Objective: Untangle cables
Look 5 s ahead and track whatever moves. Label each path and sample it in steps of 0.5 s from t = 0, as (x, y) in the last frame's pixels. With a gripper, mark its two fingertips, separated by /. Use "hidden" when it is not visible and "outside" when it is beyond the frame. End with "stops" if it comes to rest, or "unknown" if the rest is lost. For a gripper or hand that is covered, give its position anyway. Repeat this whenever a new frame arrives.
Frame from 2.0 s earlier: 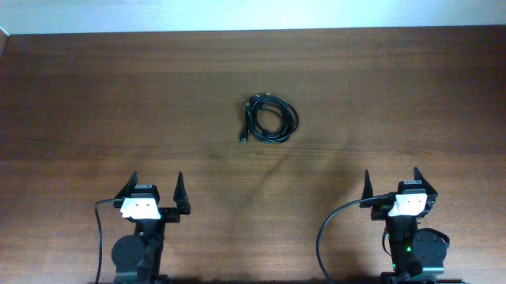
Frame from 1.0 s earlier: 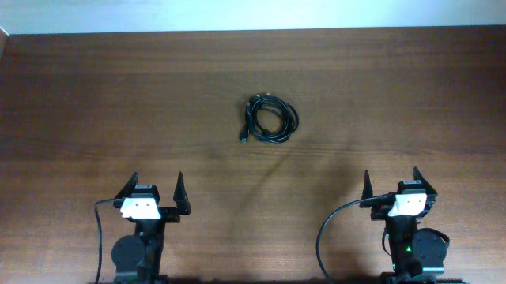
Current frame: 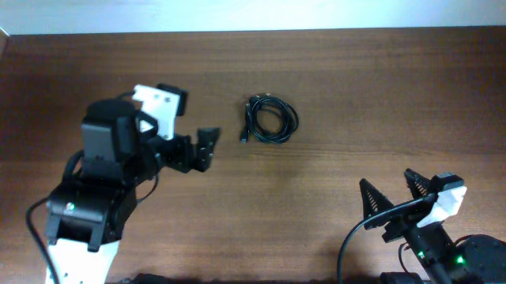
black cable 1: (271, 118) (271, 118) (271, 118) (271, 118) (271, 118) (271, 118) (271, 118) (271, 118) (271, 118) (279, 118) (270, 82)
black cable 2: (270, 119) (270, 119) (270, 119) (270, 119) (270, 119) (270, 119) (270, 119) (270, 119) (270, 119) (277, 118) (269, 83)
black cable 3: (270, 118) (270, 118) (270, 118) (270, 118) (270, 118) (270, 118) (270, 118) (270, 118) (270, 118) (278, 116) (269, 80)
robot's left gripper: (169, 120)/(212, 130) (220, 66)/(257, 85) (245, 61)/(266, 98) (226, 47)/(248, 77) (243, 76)/(266, 91) (236, 69)/(270, 63) (247, 88)/(271, 62) (244, 100)/(266, 72) (246, 109)/(266, 83) (269, 90)/(269, 90) (271, 45)/(271, 45)
robot's right gripper: (365, 178)/(407, 169) (350, 122)/(388, 116) (360, 105)/(403, 95) (378, 85)/(427, 80) (367, 97)/(413, 98) (362, 101)/(407, 103) (363, 105)/(408, 106) (364, 106)/(409, 107) (364, 107)/(409, 109) (364, 108)/(408, 110) (360, 105)/(404, 106)

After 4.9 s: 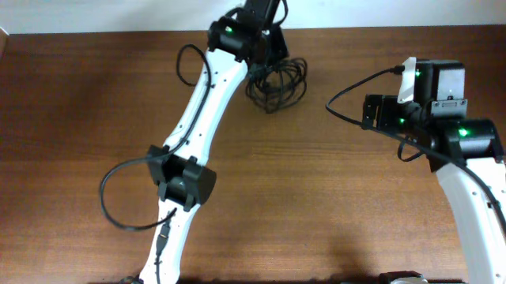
black cable 1: (277, 84) (240, 77) (230, 76) (302, 67) (374, 57) hidden hidden (484, 69) (483, 85) stops
black cable 2: (277, 84) (239, 77) (227, 77) (220, 83) (212, 90) (171, 88) (185, 94) (190, 97) stops
black cable 3: (277, 82) (238, 73) (225, 73) (215, 76) (205, 79) (162, 81) (180, 86) (185, 88) stops
robot's left gripper: (275, 54)/(275, 54) (231, 34)/(231, 34) (218, 29)/(218, 29) (219, 29)/(219, 29) (139, 31)/(139, 31) (134, 31)/(134, 31) (160, 32)/(160, 32) (169, 35)/(169, 35) (169, 35)/(169, 35) (166, 38)/(166, 38) (165, 39)/(165, 39)
robot's right gripper: (365, 105)/(410, 107) (289, 87)/(327, 66) (235, 115)/(258, 79) (253, 89)/(253, 88) (439, 55)/(439, 55) outside outside (504, 51)/(504, 51) (477, 89)/(503, 108) (498, 70)/outside outside

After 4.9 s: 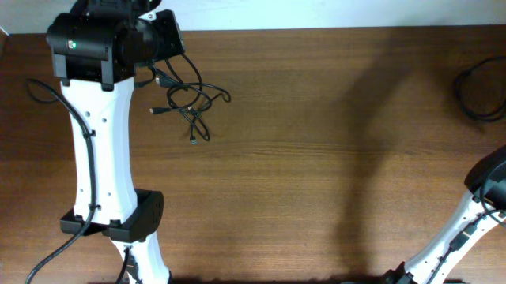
black cable 1: (482, 88) (482, 88) (482, 85) (476, 77) (471, 72) (471, 65) (471, 60) stops
black cable 2: (189, 99) (189, 99) (189, 98) (189, 98) (189, 98) (189, 98) (201, 101) (231, 109) (249, 113) stops
black cable 3: (183, 92) (183, 91) (183, 90) (183, 90) (183, 90) (183, 90) (203, 93) (252, 101) (281, 104) stops
robot's left gripper: (165, 39)/(165, 39) (165, 38)/(165, 38) (165, 36)/(165, 36) (165, 34)/(165, 34) (165, 37)/(165, 37) (165, 36)/(165, 36) (167, 29)/(167, 29) (295, 60)/(295, 60) (288, 69)/(324, 73) (199, 20)/(246, 16) (198, 24)/(246, 20)
robot's right gripper: outside (493, 150)/(493, 150) (477, 102)/(477, 102) (458, 112)/(458, 112) (468, 102)/(468, 102) (480, 82)/(480, 82) (484, 67)/(484, 67) (438, 31)/(438, 31) (414, 35)/(456, 43) (323, 61)/(357, 53) (272, 96)/(299, 80)

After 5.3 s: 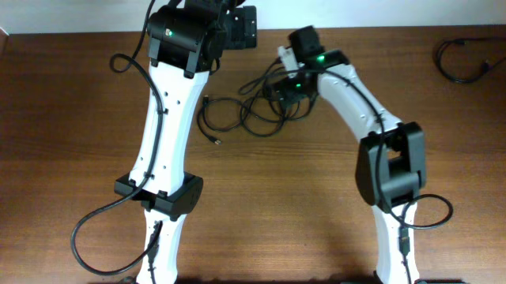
black cable 2: (249, 113) (249, 113) (249, 113) (254, 113) (316, 85) (290, 84) (347, 70) (355, 75) (359, 75) (350, 72) (351, 71)
black cable 3: (280, 103) (278, 104) (276, 104) (276, 103) (299, 93) (269, 94) (318, 92) (321, 98) (329, 104) (303, 105) (232, 94)
robot's left gripper: (197, 27)/(245, 25) (197, 26)/(245, 24) (197, 26)/(245, 24) (197, 27)/(245, 25) (207, 31)/(253, 30) (221, 45)/(263, 45) (230, 74)/(259, 49) (277, 90)/(296, 69) (305, 91)/(325, 69) (303, 90)/(303, 90) (201, 75)/(201, 75)
robot's right gripper: (283, 96)/(311, 82) (290, 115)/(316, 104) (283, 112)/(308, 99) (300, 105)/(300, 105) (337, 1)/(337, 1) (301, 1)/(301, 1) outside outside outside outside outside

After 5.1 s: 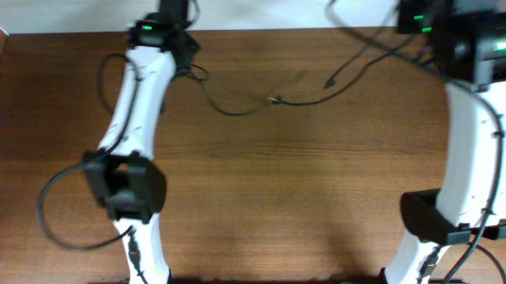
black cable 2: (353, 71) (468, 118) (481, 124) (494, 136) (494, 150) (481, 163) (491, 153) (499, 133) (496, 125) stops
black cable 3: (210, 90) (182, 95) (189, 99) stops
robot's left gripper: (171, 59)/(171, 59) (162, 50)/(162, 50) (168, 56)/(168, 56) (169, 60)/(169, 60) stops
robot's right gripper: outside outside outside outside outside (497, 128)/(497, 128) outside (504, 89)/(504, 89) (485, 85)/outside outside outside

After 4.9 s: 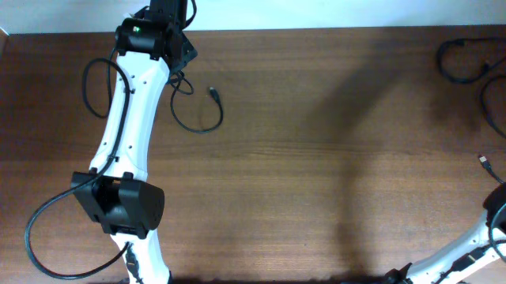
black cable 2: (495, 128) (495, 128) (493, 126) (490, 124) (486, 122) stops
black cable 3: (189, 103) (189, 103) (189, 103) (192, 101) (200, 98) (229, 103) (314, 130) (300, 90) (308, 54) (312, 51) (307, 51)
robot's left gripper: (169, 62)/(169, 62) (169, 62)/(169, 62) (169, 62)/(169, 62) (169, 62)/(169, 62) (169, 62)/(169, 62) (248, 51)/(248, 51) (299, 79)/(299, 79) (303, 33)/(303, 33) outside outside outside
robot's right gripper: outside outside/(504, 192) (504, 187)/(504, 187) (482, 148)/(482, 148) (467, 123)/(474, 143) (473, 47)/(502, 64) (461, 54)/(493, 68) (426, 37)/(436, 52) (354, 9)/(361, 24) (340, 10)/(347, 25) (324, 18)/(324, 18)

